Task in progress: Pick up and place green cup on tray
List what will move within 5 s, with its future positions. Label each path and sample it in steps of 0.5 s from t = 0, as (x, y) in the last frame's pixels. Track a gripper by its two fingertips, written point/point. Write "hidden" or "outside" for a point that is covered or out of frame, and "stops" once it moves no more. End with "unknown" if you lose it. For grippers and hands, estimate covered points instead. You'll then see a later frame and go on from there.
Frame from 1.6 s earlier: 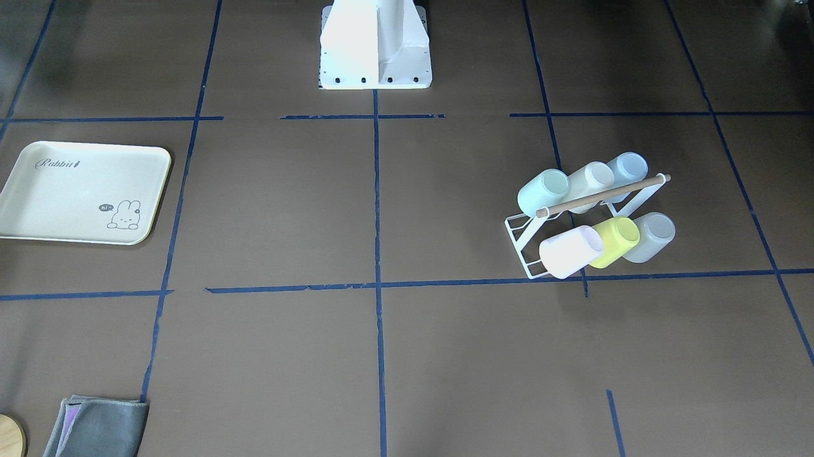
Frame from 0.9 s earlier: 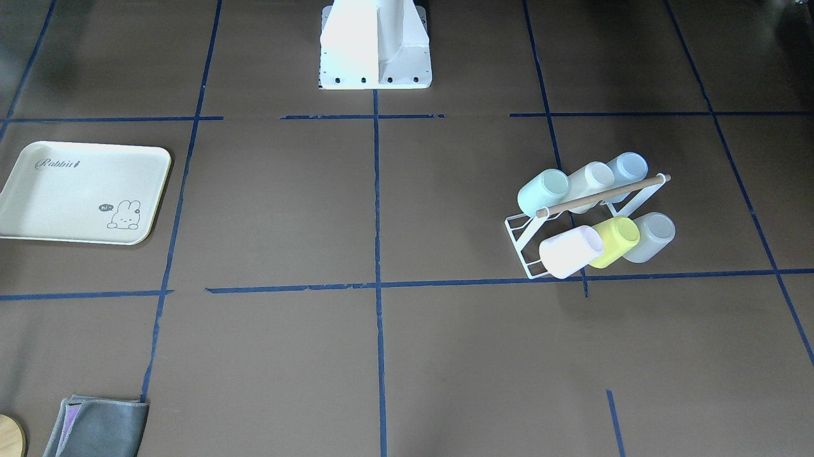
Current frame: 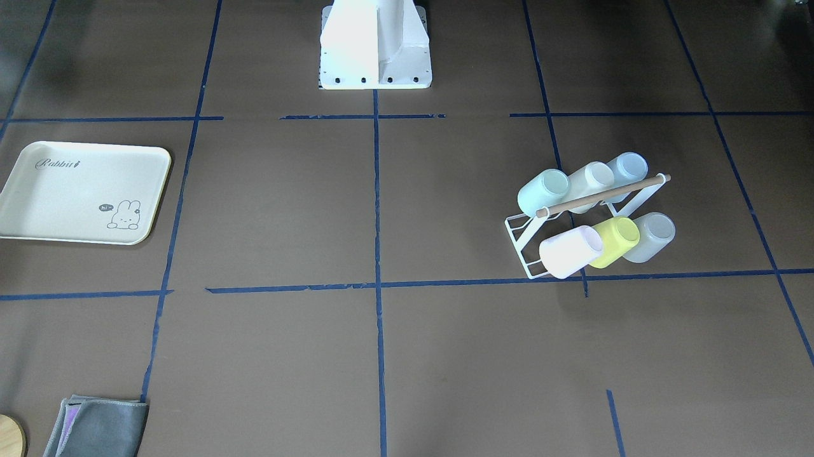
white rabbit tray: (83, 192) (83, 192) (83, 192) (83, 192) (83, 192) (83, 192) (86, 193) (90, 195) (92, 194) (85, 193) (142, 191)
robot's right gripper: outside outside (2, 184)/outside (24, 189)/outside (31, 188)/outside (31, 188)/(5, 187) (23, 190)/(14, 189) (23, 190)/(21, 189) (9, 178)/(7, 179) (2, 182)/outside (110, 202)/(108, 203)

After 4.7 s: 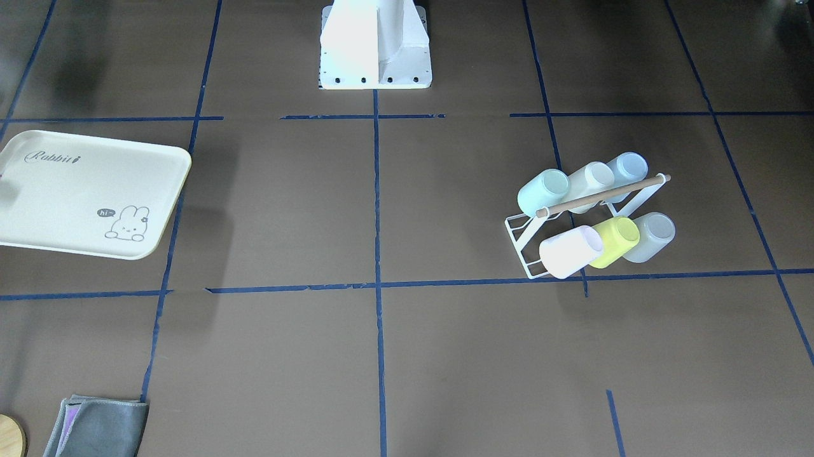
white rabbit tray: (83, 193) (186, 190) (289, 188) (379, 187) (388, 198) stops
robot's left gripper: outside outside outside outside outside outside outside outside/(794, 117) (786, 126)/(716, 107) (699, 133)/(666, 117) (605, 129)/(612, 114)
robot's right gripper: (31, 193)/(30, 194) (179, 204)/(177, 204) (291, 183)/(288, 184) (309, 180)/(306, 181) (325, 183)/(307, 188) (300, 191)/(258, 197) (223, 213)/(172, 217) (112, 227)/(53, 235) (57, 226)/outside (44, 223)/outside (43, 220)/outside

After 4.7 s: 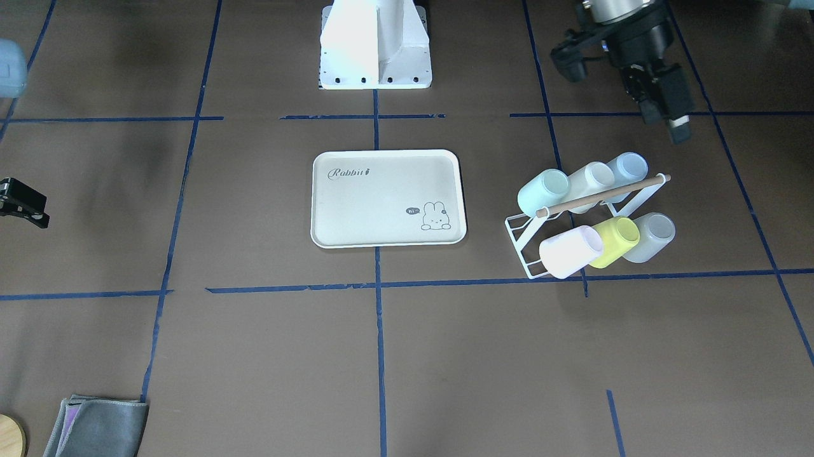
mint green cup: (543, 192) (543, 192) (543, 192) (543, 192) (543, 192) (543, 192) (544, 192) (548, 191) (552, 190) (557, 186) (565, 166)
robot's left gripper: (656, 132)/(645, 116) (583, 128)/(605, 112) (533, 149)/(569, 130) (527, 172)/(565, 151) (527, 186)/(564, 164) (527, 200)/(564, 179) (536, 207)/(571, 185) (542, 210)/(574, 189) (554, 211)/(580, 194) (558, 203)/(584, 186) (567, 181)/(594, 165)

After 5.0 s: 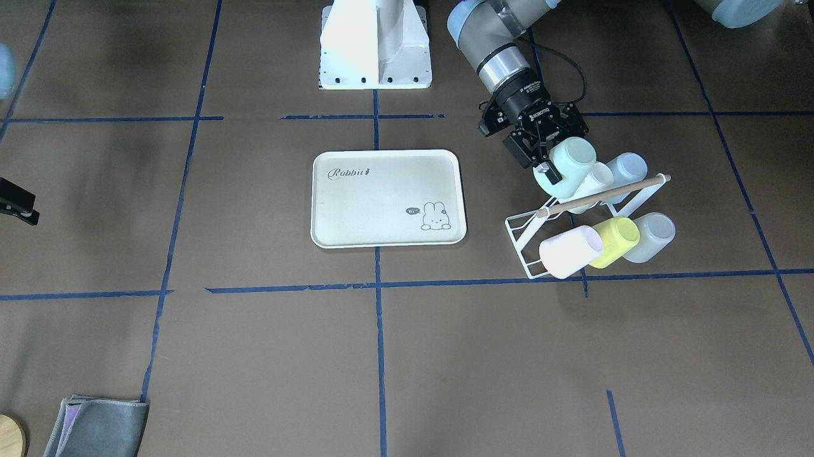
mint green cup: (565, 166) (579, 136) (552, 118) (494, 114) (437, 136) (404, 158) (387, 175) (385, 178) (384, 182) (383, 187) (382, 189)
robot's left gripper: (567, 181)/(594, 165) (590, 143)/(616, 132) (571, 122)/(575, 119) (519, 118)/(495, 115) (457, 148)/(423, 138) (416, 176)/(385, 159) (397, 198)/(371, 177) (391, 195)/(367, 172) (393, 205)/(370, 183) stops

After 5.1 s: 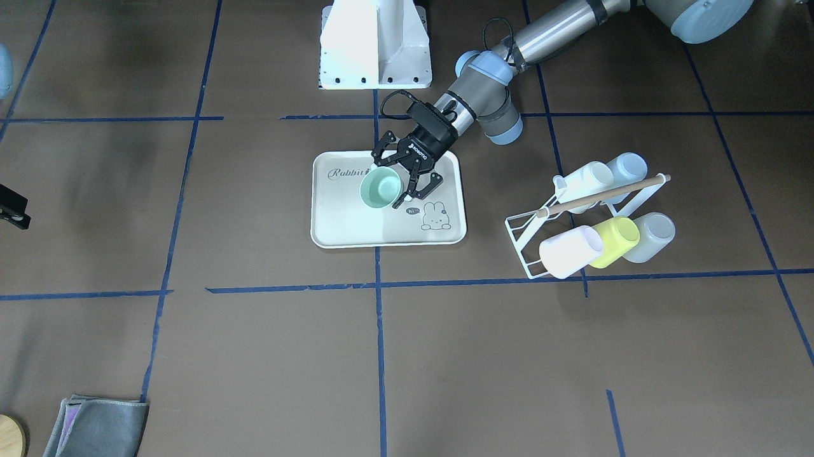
mint green cup: (382, 189) (379, 193) (375, 198) stops
robot's left gripper: (391, 209)/(366, 186) (392, 211)/(365, 186) (396, 211)/(363, 182) (382, 196)/(346, 166) (397, 178)/(353, 148) (503, 189)/(447, 158) (719, 200)/(650, 169) outside/(787, 161) outside outside outside
robot's right gripper: (26, 224)/outside (25, 224)/outside (25, 224)/outside (25, 224)/outside (18, 225)/outside outside outside outside outside stops

